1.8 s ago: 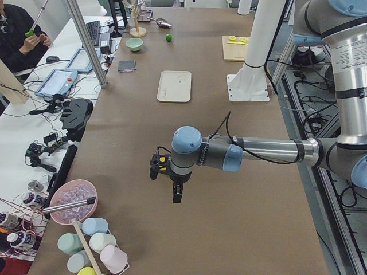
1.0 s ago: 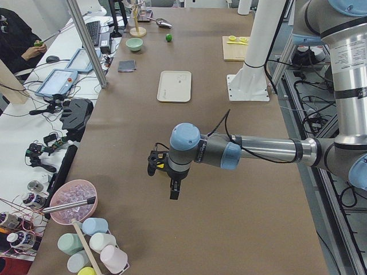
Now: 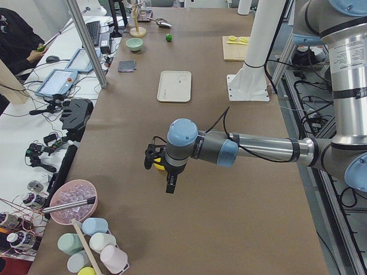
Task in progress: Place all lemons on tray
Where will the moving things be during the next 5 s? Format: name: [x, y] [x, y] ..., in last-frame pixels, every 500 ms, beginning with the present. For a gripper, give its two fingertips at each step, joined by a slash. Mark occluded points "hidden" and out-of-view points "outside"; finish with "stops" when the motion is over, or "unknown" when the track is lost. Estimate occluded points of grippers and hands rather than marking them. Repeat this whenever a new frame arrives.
robot's left gripper: [169, 190]/[172, 170] [168, 185]/[172, 164] [165, 190]/[168, 169] [152, 187]/[157, 167] [142, 185]/[148, 166] [143, 174]/[150, 156] [146, 167]/[151, 151] [142, 163]/[148, 148] [146, 160]/[153, 146] [149, 162]/[156, 148] [152, 167]/[159, 154]
robot's right gripper: [192, 3]/outside [192, 3]/outside [189, 2]/outside [185, 2]/outside [182, 7]/[180, 4] [177, 11]/[176, 9] [173, 16]/[175, 13] [169, 24]/[174, 20] [168, 27]/[174, 23] stops

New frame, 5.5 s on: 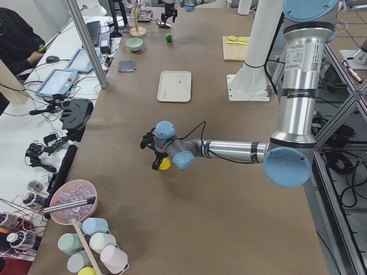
yellow lemon: [162, 163] [160, 147] [158, 130] [155, 117] [153, 115] [151, 113] [152, 108] [154, 101] [158, 94] [162, 88] [166, 81]
robot's left gripper: [157, 168]/[164, 155] [163, 162]/[168, 152] [159, 135]/[164, 125] [153, 123]/[159, 113] [151, 121]/[157, 111] [150, 119]/[155, 110] [148, 114]/[153, 104] [153, 106]/[157, 97] [155, 100]/[158, 91] [162, 90]/[164, 81] [167, 87]/[168, 78]
robot's right gripper: [165, 27]/[173, 24] [165, 28]/[173, 25] [164, 30]/[172, 27] [163, 34]/[171, 31] [165, 37]/[173, 33] [166, 39]/[174, 35] [166, 40]/[174, 36] [167, 40]/[174, 36] [167, 40]/[172, 37] [162, 38]/[167, 36] [163, 44]/[166, 42]

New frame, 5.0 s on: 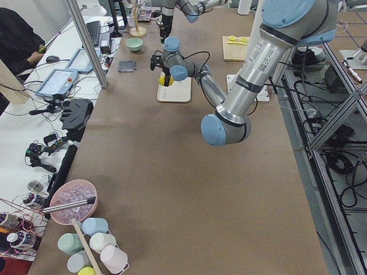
yellow lemon: [166, 81] [171, 83] [176, 84] [176, 87] [175, 90] stops
green lime: hidden hidden [167, 67] [166, 73] [166, 80] [164, 84] [163, 86] hidden hidden hidden [163, 86]
robot's left gripper: [167, 87]/[169, 78] [175, 88]/[176, 79] [177, 90]/[177, 82] [176, 93]/[175, 85] [175, 95]/[175, 87] [172, 95]/[172, 84] [157, 95]/[160, 85] [148, 111]/[152, 100] [144, 138]/[148, 125] [145, 167]/[151, 150] [158, 191]/[161, 171]
robot's right gripper: [163, 46]/[166, 43] [168, 60]/[168, 58] [168, 71]/[168, 69] [169, 76]/[169, 73] [168, 76]/[168, 71] [161, 66]/[161, 62] [153, 46]/[153, 43] [154, 32]/[154, 29] [158, 22]/[158, 17] [170, 9]/[168, 4] [181, 6]/[180, 2]

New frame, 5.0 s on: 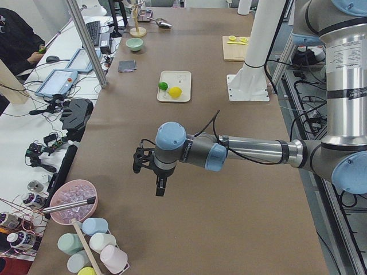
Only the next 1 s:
robot's left gripper: [159, 192]/[162, 172] [164, 200]/[166, 179] [165, 203]/[166, 181]

